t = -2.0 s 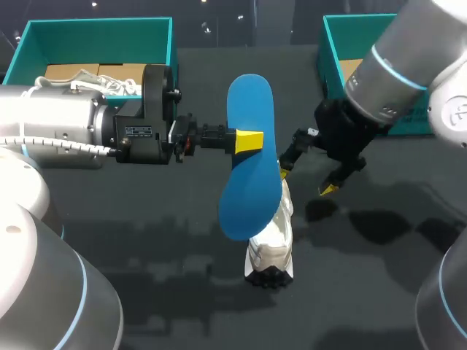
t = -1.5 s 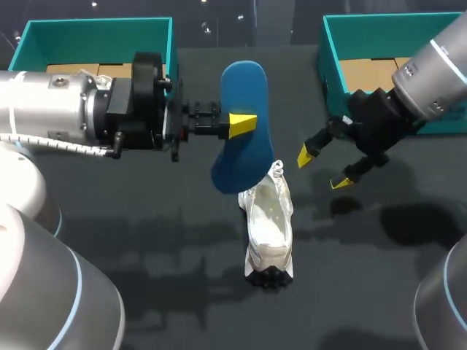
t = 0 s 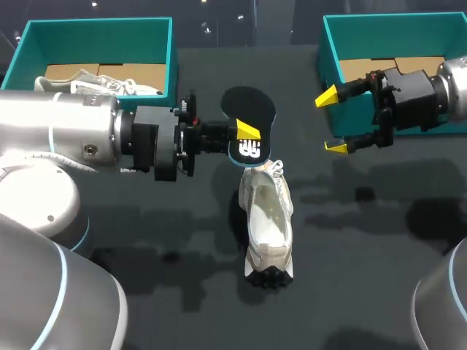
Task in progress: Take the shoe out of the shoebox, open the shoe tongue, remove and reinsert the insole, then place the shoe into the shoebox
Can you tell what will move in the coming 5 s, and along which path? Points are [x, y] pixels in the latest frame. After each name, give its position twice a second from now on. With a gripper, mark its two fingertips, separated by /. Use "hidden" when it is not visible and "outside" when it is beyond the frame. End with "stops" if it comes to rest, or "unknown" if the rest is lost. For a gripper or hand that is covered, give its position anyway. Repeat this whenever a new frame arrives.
black and blue insole: [249, 125] [256, 123] [263, 120] [269, 120] [270, 123] [271, 125] [271, 124] [275, 127] [276, 134] [272, 141] [271, 145]
robot's left gripper: [259, 139]/[258, 141] [261, 141]/[261, 143] [274, 137]/[274, 138] [282, 137]/[282, 139] [283, 141]/[283, 142] [284, 142]/[284, 144] [285, 143]/[285, 145] [274, 132]/[270, 149] [229, 108]/[218, 143] [208, 84]/[190, 123] [211, 76]/[185, 113]
robot's right gripper: [315, 107]/[323, 144] [313, 98]/[319, 136] [290, 96]/[294, 133] [281, 106]/[282, 131] [278, 113]/[279, 130] [273, 114]/[273, 127] [271, 121]/[271, 123] [274, 124]/[274, 126] [275, 134]/[275, 136] [271, 137]/[271, 139] [270, 144]/[270, 146]

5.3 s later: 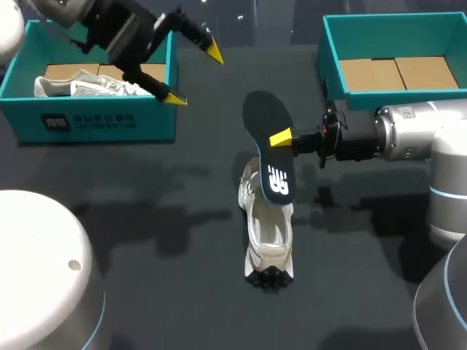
robot's left gripper: [219, 65]/[187, 102] [249, 44]/[207, 72] [276, 54]/[228, 66] [283, 67]/[234, 66] [286, 64]/[237, 65] [260, 69]/[211, 80] [252, 70]/[208, 94] [227, 88]/[192, 115] [216, 94]/[195, 128] [212, 101]/[207, 135] [236, 112]/[233, 142]

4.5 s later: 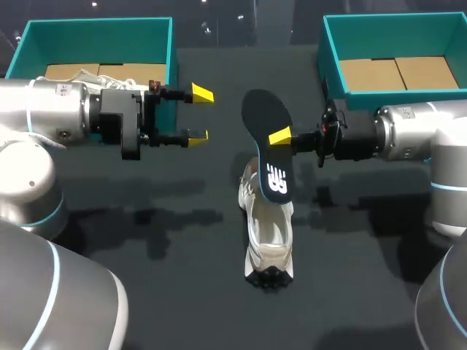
black and blue insole: [269, 145] [264, 148] [258, 148] [255, 148] [251, 149] [246, 149] [230, 156] [221, 164] [225, 170] [226, 172] [249, 195]
robot's left gripper: [212, 101]/[207, 135] [236, 112]/[233, 142] [249, 119]/[246, 138] [255, 125]/[253, 136] [258, 131]/[257, 134] [253, 131]/[252, 133] [233, 139]/[233, 141] [224, 146]/[223, 148] [231, 157]/[231, 160] [231, 161]/[231, 164] [256, 190]/[256, 193]
robot's right gripper: [268, 142]/[268, 144] [261, 143]/[261, 145] [257, 146]/[257, 147] [253, 145]/[252, 147] [250, 145]/[250, 147] [263, 141]/[261, 155] [289, 135]/[284, 161] [301, 151]/[303, 163] [306, 168]/[312, 169] [313, 181]/[320, 173] [326, 210]/[328, 192]

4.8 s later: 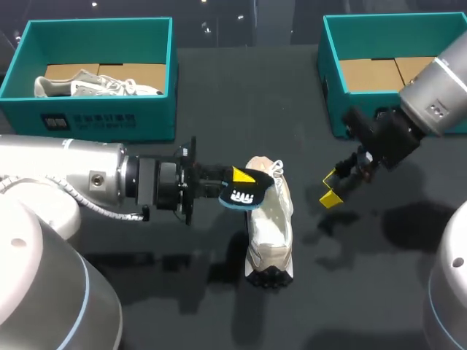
black and blue insole: [246, 189] [256, 208] [265, 218] [270, 222] [275, 224] [276, 224] [276, 225] [276, 225] [274, 222] [272, 220] [269, 217]
robot's left gripper: [253, 184]/[253, 187] [260, 200]/[260, 203] [270, 215]/[269, 218] [272, 220]/[272, 223] [280, 225]/[280, 228] [283, 225]/[283, 228] [284, 226]/[284, 229] [284, 229]/[284, 232] [283, 228]/[283, 230] [277, 228]/[277, 230] [272, 225]/[272, 227]
robot's right gripper: [323, 207]/[326, 189] [326, 216]/[326, 194] [314, 242]/[310, 212] [312, 250]/[306, 216] [304, 254]/[301, 219] stops

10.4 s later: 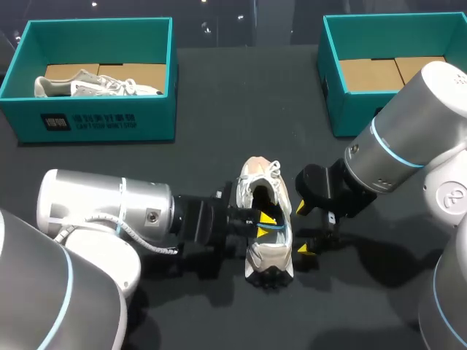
robot's left gripper: [273, 226]/[273, 228] [278, 223]/[278, 225] [276, 220]/[274, 232] [270, 233]/[269, 235] [273, 226]/[271, 234] [259, 224]/[254, 236] [245, 216]/[238, 229] [214, 214]/[214, 214] [207, 206]/[207, 206] [222, 201]/[222, 201] [247, 200]/[247, 200]
robot's right gripper: [301, 254]/[300, 219] [301, 254]/[300, 219] [301, 254]/[300, 219] [301, 254]/[300, 219] [301, 254]/[300, 219] [317, 246]/[314, 213] [352, 237]/[345, 203] [356, 237]/[350, 202] [381, 229]/[375, 196] [399, 227]/[391, 193] [399, 227]/[391, 194]

